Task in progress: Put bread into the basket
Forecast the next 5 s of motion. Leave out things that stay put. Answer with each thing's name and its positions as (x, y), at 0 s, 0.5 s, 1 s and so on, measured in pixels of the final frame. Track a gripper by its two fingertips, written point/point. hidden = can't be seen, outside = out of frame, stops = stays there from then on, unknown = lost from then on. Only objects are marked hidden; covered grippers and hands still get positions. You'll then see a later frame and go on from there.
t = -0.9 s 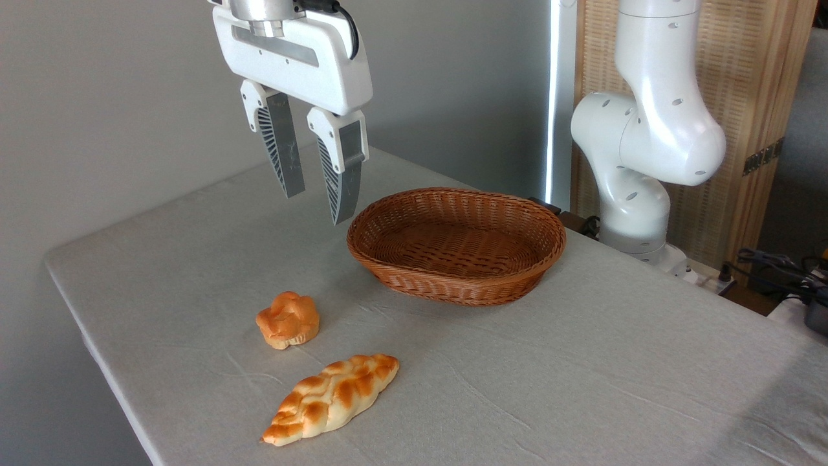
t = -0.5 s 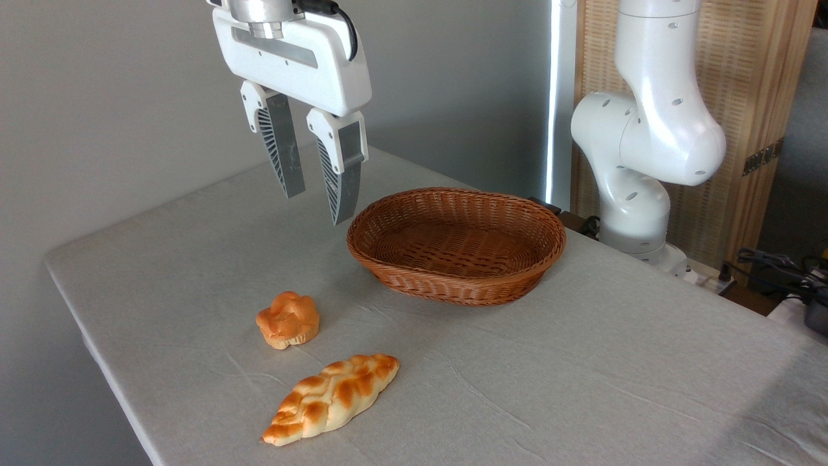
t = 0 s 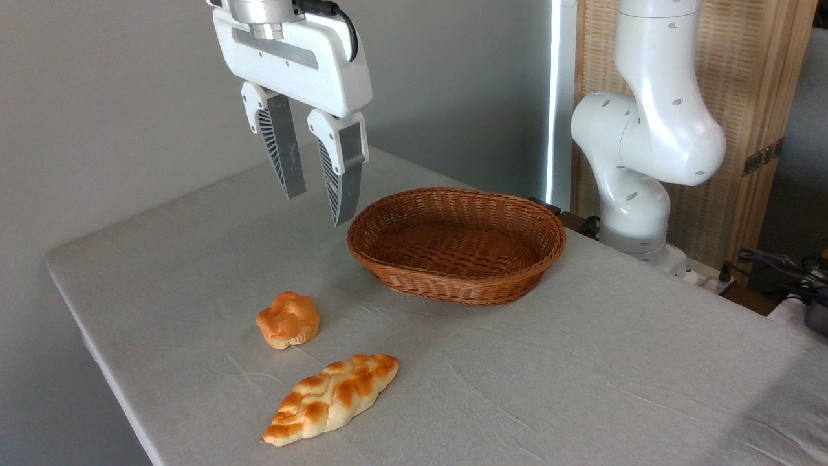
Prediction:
small round bread bun: (288, 320) (288, 320) (288, 320) (287, 321) (286, 327) (281, 324) (312, 280) (384, 218) (395, 228) (393, 242) (393, 242)
robot gripper: (296, 197)/(344, 223) (293, 239)/(329, 265) (290, 281)/(314, 307) (283, 300)/(300, 324) (286, 316)/(296, 330) (283, 312)/(289, 321) (312, 267)/(318, 273) (380, 205)/(391, 210) (394, 212)/(405, 220) (380, 209)/(398, 224) (346, 196)/(375, 220)

